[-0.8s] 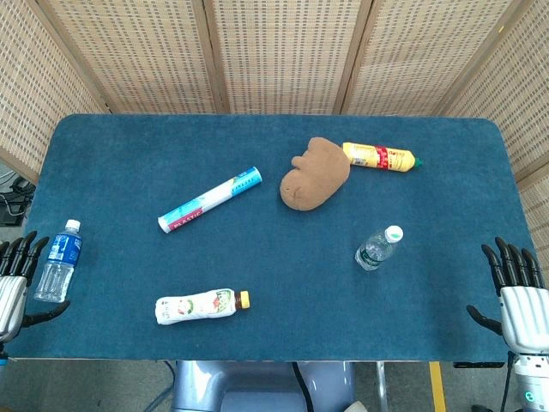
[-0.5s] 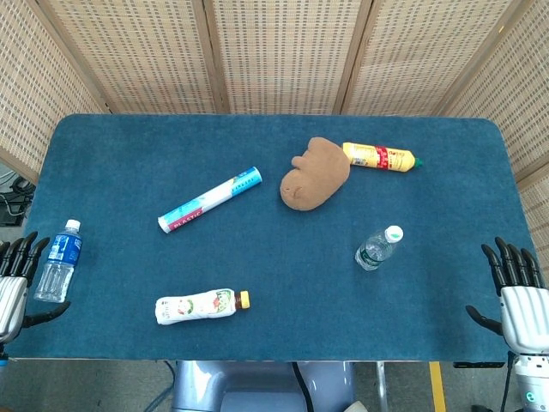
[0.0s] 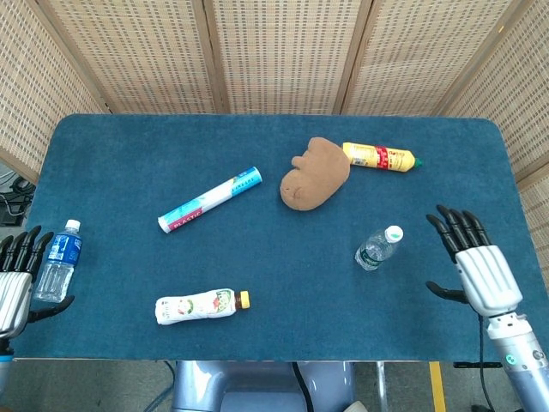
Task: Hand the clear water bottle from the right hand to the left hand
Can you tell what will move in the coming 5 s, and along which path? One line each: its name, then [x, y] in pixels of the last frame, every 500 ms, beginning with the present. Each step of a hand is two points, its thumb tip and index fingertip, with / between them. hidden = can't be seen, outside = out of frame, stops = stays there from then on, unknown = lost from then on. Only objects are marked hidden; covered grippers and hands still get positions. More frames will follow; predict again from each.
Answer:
clear water bottle with green label: [378, 248] [378, 248] [378, 248] [375, 245] [343, 239] [292, 235] [265, 233] [261, 234] [264, 235] [262, 238] [256, 235]
left robot hand: [74, 296]/[52, 233] [76, 295]/[56, 231] [75, 295]/[55, 230] [76, 294]/[57, 231] [106, 285]/[93, 220] [177, 270]/[176, 204] [236, 262]/[236, 200] [267, 263]/[262, 205] [280, 260]/[274, 225] [279, 254]/[278, 233] [274, 253]/[273, 233]
right robot hand: [426, 283]/[427, 215] [386, 270]/[376, 212] [375, 258]/[366, 223] [372, 249]/[367, 231] [341, 240]/[337, 227] [287, 236]/[283, 223] [258, 234]/[254, 221] [254, 233]/[249, 220] [256, 235]/[249, 221] [258, 242]/[238, 177] [276, 233]/[259, 151]

